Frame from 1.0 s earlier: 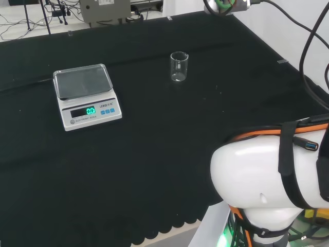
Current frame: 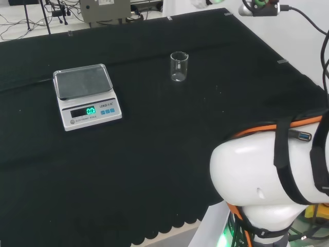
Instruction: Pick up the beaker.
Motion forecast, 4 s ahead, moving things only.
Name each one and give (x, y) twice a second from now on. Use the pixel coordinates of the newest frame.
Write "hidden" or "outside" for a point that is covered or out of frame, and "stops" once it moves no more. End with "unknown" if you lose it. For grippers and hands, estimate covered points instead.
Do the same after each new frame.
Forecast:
robot's hand: outside outside (176, 20) (149, 35) (150, 44) (174, 47) (178, 55) (176, 56) (175, 61)

